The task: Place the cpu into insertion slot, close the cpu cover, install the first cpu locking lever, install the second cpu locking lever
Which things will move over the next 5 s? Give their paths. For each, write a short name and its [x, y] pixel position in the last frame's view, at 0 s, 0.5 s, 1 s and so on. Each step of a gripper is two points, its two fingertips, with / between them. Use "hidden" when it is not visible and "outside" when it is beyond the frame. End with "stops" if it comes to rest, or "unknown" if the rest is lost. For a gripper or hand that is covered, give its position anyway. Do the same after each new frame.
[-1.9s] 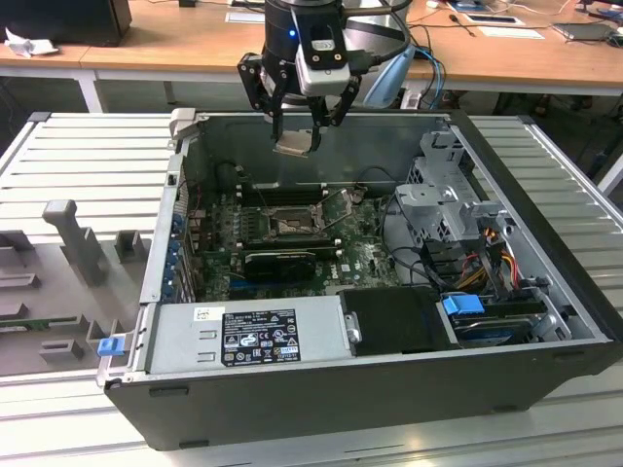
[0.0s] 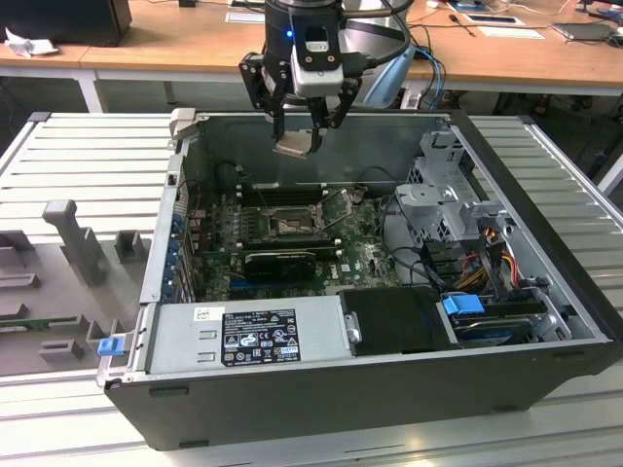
gripper: [313, 150]/[281, 142] [313, 151]/[282, 142] [313, 154]/[282, 144] [313, 154]/[282, 145] [313, 155]/[283, 145] [313, 156]/[284, 145] [313, 158]/[286, 145] [314, 159]/[287, 145] [314, 161]/[289, 146] stops

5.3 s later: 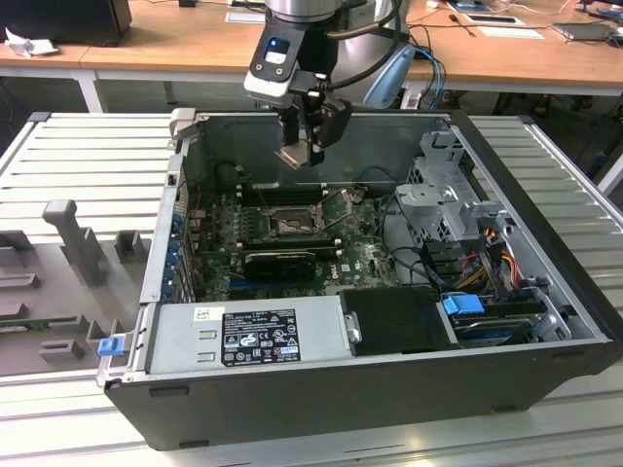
silver cpu chip: [296, 154] [297, 156] [297, 157] [297, 159] [297, 161] [298, 163] [298, 165] [298, 167] stops
gripper: [313, 165]/[292, 148] [312, 168]/[295, 150] [312, 170]/[296, 151] [311, 172]/[298, 152] [311, 174]/[298, 155] [311, 176]/[298, 157] [310, 178]/[299, 158] [310, 180]/[299, 160] stops

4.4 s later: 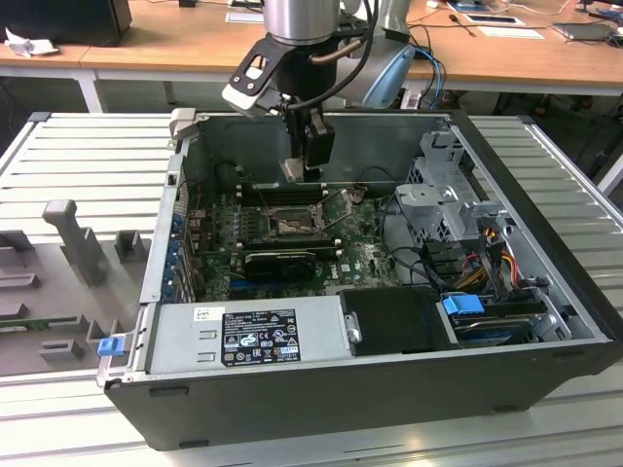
silver cpu chip: [298, 168] [298, 170] [299, 172] [299, 176] [299, 180] [299, 183] [299, 187] [299, 190] [298, 193] [298, 196] [298, 199]
gripper: [309, 182]/[300, 162] [309, 184]/[300, 163] [308, 186]/[302, 165] [307, 188]/[303, 167] [307, 191]/[303, 170] [306, 195]/[302, 175] [306, 201]/[302, 180] [306, 203]/[302, 182] [306, 203]/[302, 183] [306, 207]/[302, 186] [305, 212]/[301, 192]

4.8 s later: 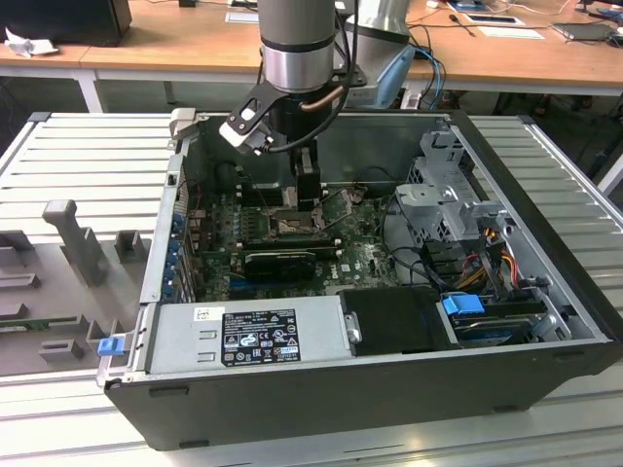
silver cpu chip: [298, 197] [298, 201] [297, 203] [297, 205] [296, 207] [295, 208] [293, 210] [292, 211] stops
gripper: [305, 210]/[301, 189] [305, 213]/[301, 193] [305, 217]/[301, 196] [304, 218]/[300, 197] [304, 219]/[300, 199] [302, 222]/[298, 202] [299, 223]/[296, 203] stops

